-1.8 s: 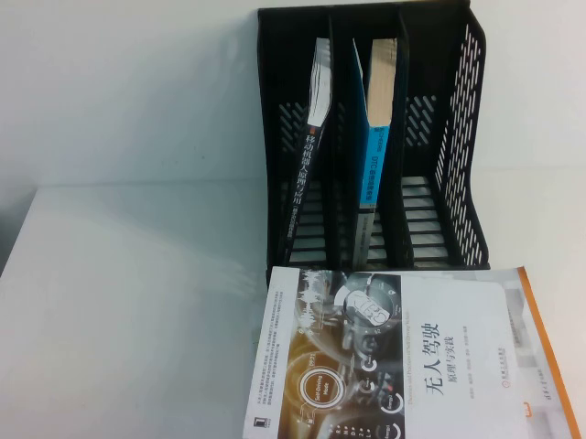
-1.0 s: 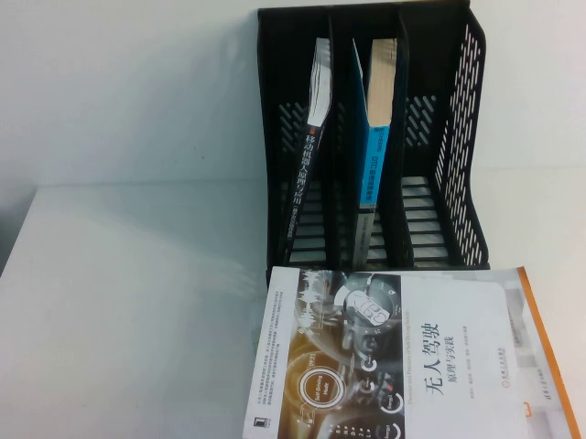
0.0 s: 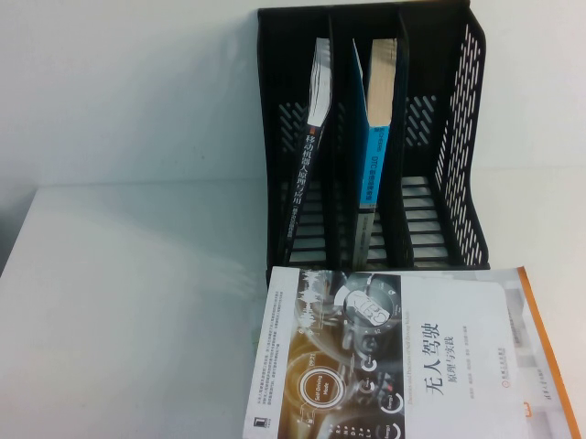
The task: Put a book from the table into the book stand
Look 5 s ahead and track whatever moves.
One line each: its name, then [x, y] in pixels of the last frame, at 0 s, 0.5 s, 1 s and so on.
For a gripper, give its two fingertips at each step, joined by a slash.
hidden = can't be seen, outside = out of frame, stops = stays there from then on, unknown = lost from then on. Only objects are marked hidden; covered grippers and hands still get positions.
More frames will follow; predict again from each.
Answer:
robot's left gripper: outside outside outside outside outside outside outside [35, 306]/[35, 306] [55, 321]/[55, 321] [152, 350]/[152, 350] [152, 316]/[152, 316]

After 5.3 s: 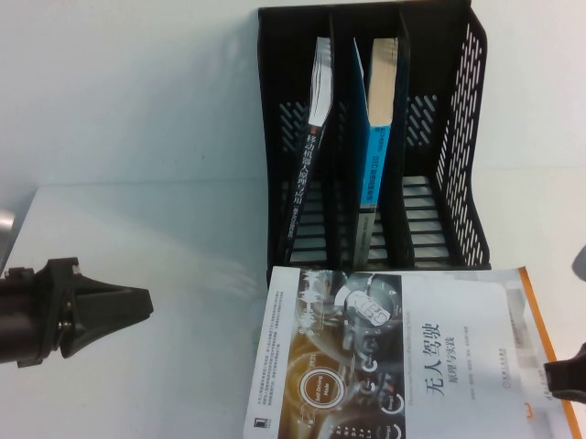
white book with brown dashboard cover: [386, 360] [351, 353] [331, 352] [327, 348] [298, 215] [390, 128] [435, 110] [420, 124] [415, 134] [410, 140] [409, 130]
robot's left gripper: [151, 306]/[152, 304] [148, 343]/[164, 309] [171, 355]/[183, 321] [251, 348]/[262, 335] [236, 190]/[242, 185] [403, 25]/[417, 20] [382, 68]/[394, 66] [397, 24]/[411, 21] [397, 25]/[410, 25] [397, 71]/[408, 71] [386, 66]/[397, 66]
robot's right gripper: [556, 382]/[556, 382] [483, 380]/[483, 380] [460, 372]/[460, 372] [458, 374]/[458, 374] [481, 363]/[481, 363] [498, 366]/[498, 366] [506, 388]/[506, 388] [507, 386]/[507, 386] [508, 387]/[508, 387] [509, 391]/[509, 391] [509, 392]/[509, 392]

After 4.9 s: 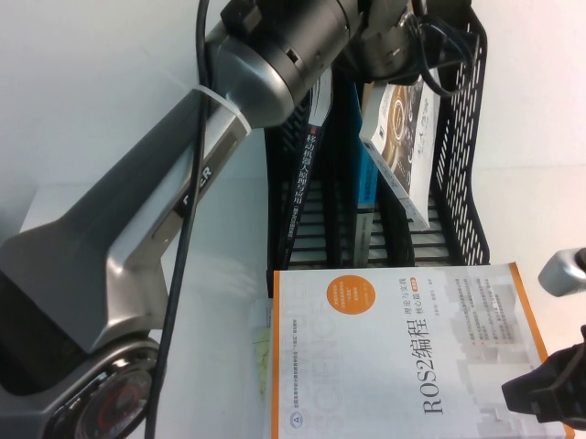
white book with brown dashboard cover: [405, 128] [426, 138] [447, 148] [455, 152] stops
book with blue and grey spine: [368, 149] [363, 149] [358, 148] stops
robot's left gripper: [387, 66]/[398, 66] [385, 36]/[417, 35] outside outside [233, 199]/[233, 199] [198, 318]/[198, 319] [43, 359]/[43, 359] outside outside stops
robot's right gripper: [509, 392]/[509, 392] [509, 392]/[509, 392] outside outside outside outside outside outside outside outside outside

